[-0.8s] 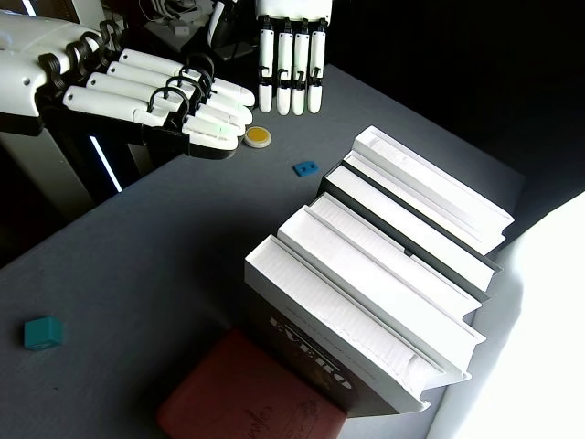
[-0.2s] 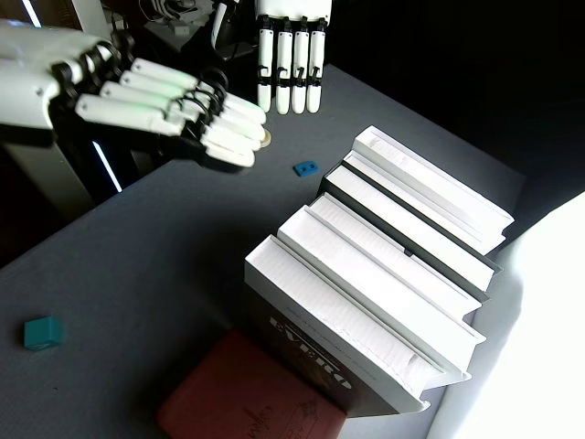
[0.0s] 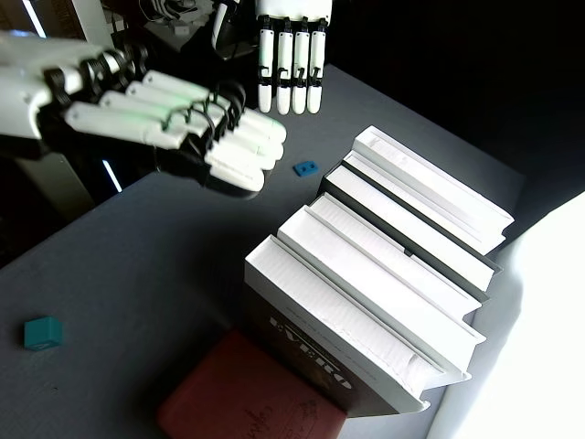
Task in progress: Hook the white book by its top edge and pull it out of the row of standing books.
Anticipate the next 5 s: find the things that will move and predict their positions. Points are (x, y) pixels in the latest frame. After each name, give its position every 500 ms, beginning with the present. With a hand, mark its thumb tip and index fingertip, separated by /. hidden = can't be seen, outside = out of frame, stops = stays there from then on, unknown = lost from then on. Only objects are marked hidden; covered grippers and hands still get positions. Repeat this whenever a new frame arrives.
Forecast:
white hardcover book: (356, 316) (356, 316) (356, 316) (356, 316) (354, 313) (348, 305) (341, 297) (333, 289) (322, 280) (295, 269) (270, 266)
dark book titled EVERO: (326, 342) (326, 342) (326, 342) (326, 342) (326, 342) (326, 343) (326, 344) (325, 344) (324, 346) (320, 350) (318, 353)
left robot hand: (175, 117)/(283, 134) (174, 137)/(278, 143) (191, 168)/(297, 178) (207, 199)/(315, 213) (211, 211)/(318, 227) (194, 195)/(297, 210) (177, 179)/(276, 192) (161, 167)/(257, 181) (148, 160)/(241, 178) (126, 167)/(210, 191) (113, 179)/(187, 206)

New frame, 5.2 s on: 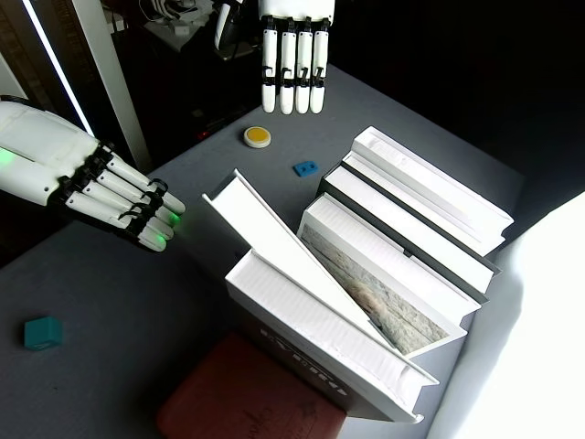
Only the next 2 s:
white hardcover book: (264, 267) (261, 275) (259, 281) stops
dark book titled EVERO: (318, 353) (323, 346) stops
left robot hand: (112, 183)/(183, 209) (122, 198)/(185, 223) (123, 188)/(186, 212) (133, 150)/(204, 171) (142, 111)/(223, 130)

